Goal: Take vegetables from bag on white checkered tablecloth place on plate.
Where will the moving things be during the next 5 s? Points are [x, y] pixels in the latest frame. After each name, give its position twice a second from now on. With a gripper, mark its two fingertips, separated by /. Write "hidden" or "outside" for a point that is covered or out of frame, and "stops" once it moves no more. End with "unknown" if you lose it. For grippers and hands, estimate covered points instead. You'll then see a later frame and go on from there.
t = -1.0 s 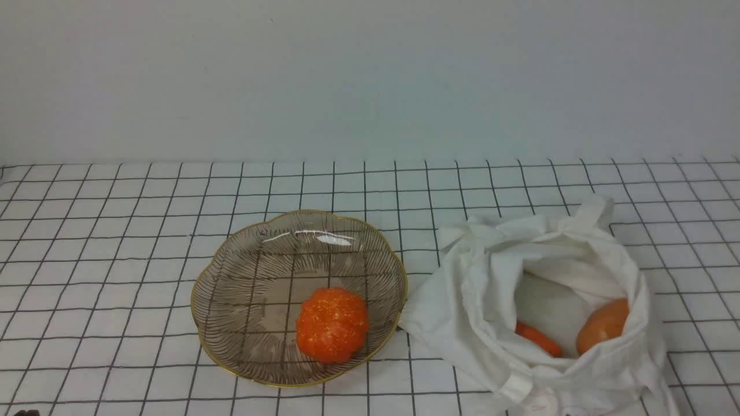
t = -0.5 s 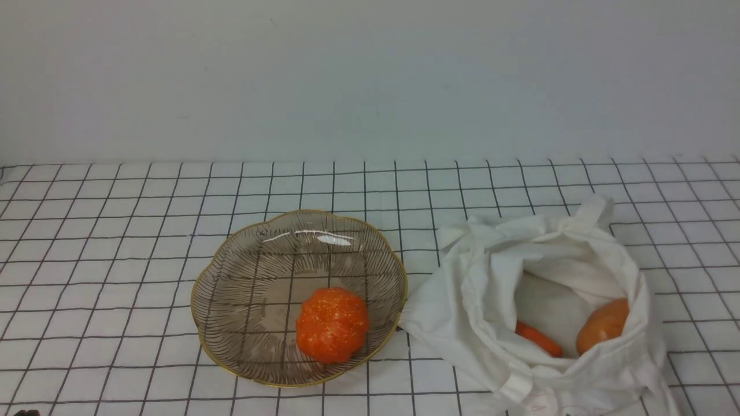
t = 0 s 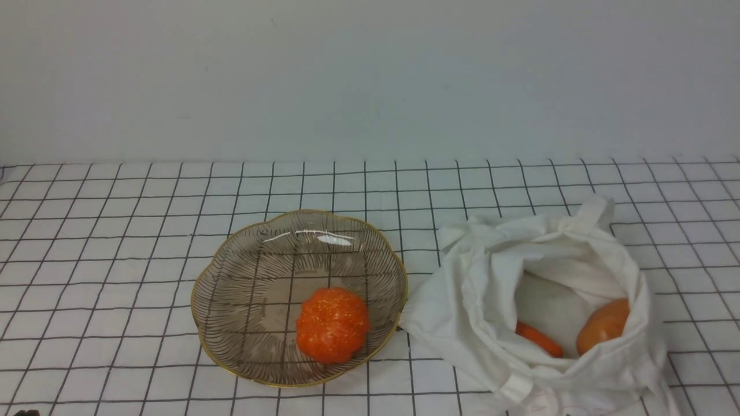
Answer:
orange carrot with green leaves: [513, 327] [513, 327] [513, 327] hidden hidden hidden hidden [614, 260] [589, 230] [454, 235] [292, 268]
robot's right gripper: outside outside [684, 288]/[684, 288] [553, 309]/[554, 309] [529, 344]/[570, 328] [537, 362]/[564, 347] [564, 316]/[590, 303] [648, 312]/[679, 296] [693, 269]/[733, 256] [448, 279]/[477, 268] [287, 301]/[314, 289]

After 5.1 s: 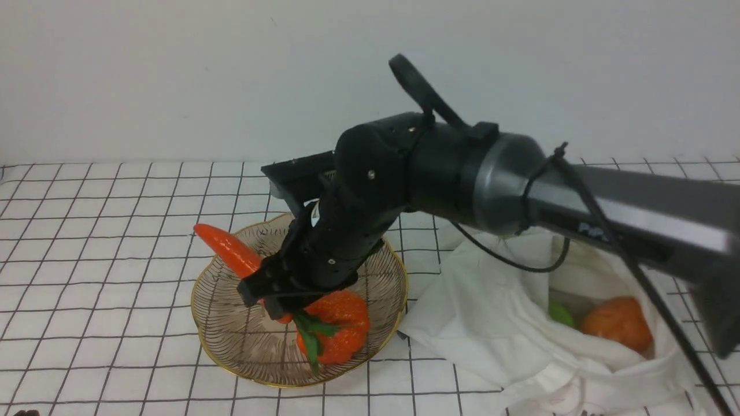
orange carrot with green leaves: [259, 275] [276, 312] stops
robot's right gripper: [278, 304]/[305, 293] [261, 326]/[317, 300] [350, 122]/[352, 121] [674, 48]/[674, 48] outside outside outside outside outside stops

